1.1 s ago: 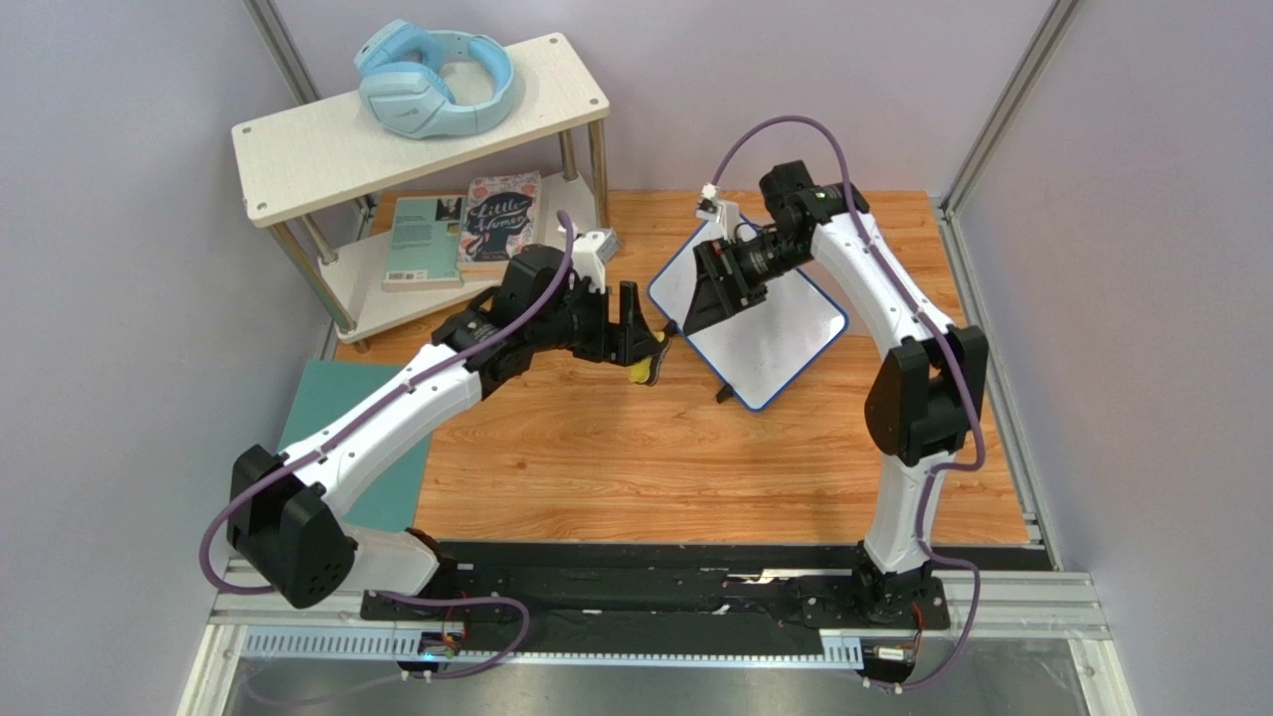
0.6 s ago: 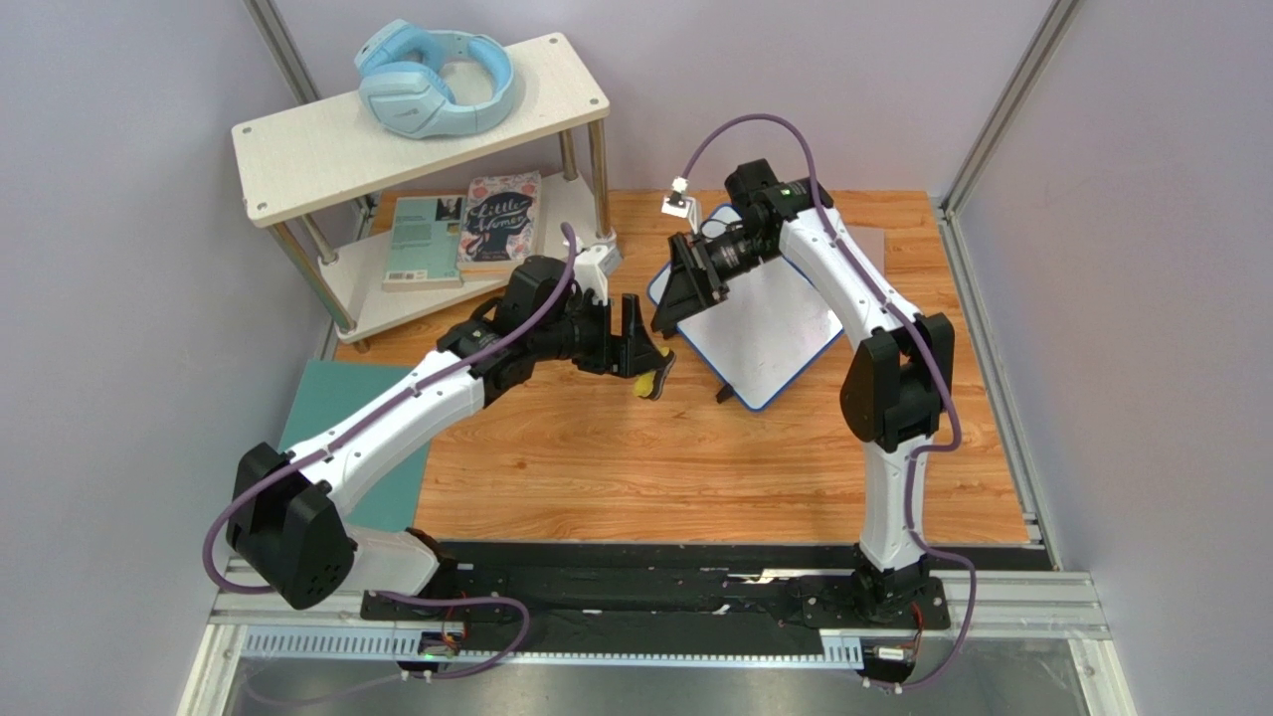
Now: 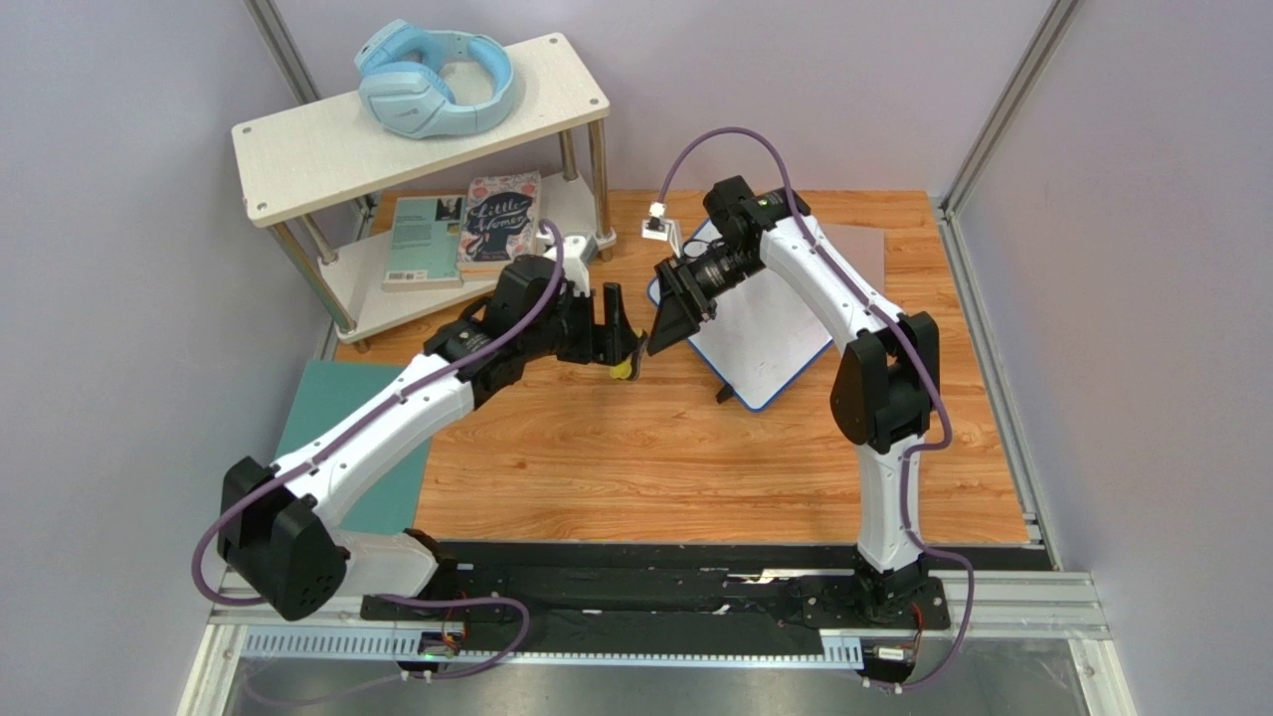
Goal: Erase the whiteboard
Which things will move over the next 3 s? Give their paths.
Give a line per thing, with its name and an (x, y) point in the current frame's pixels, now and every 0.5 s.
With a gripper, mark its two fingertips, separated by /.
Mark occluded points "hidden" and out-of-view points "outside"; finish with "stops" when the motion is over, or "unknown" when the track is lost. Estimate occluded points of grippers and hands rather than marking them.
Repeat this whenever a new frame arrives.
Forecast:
left gripper: (631, 358)/(639, 344) (626, 347)/(636, 334) (635, 356)/(646, 342) (637, 360)/(648, 347) (634, 368)/(643, 349) (629, 361)/(639, 336) (622, 325)/(631, 312)

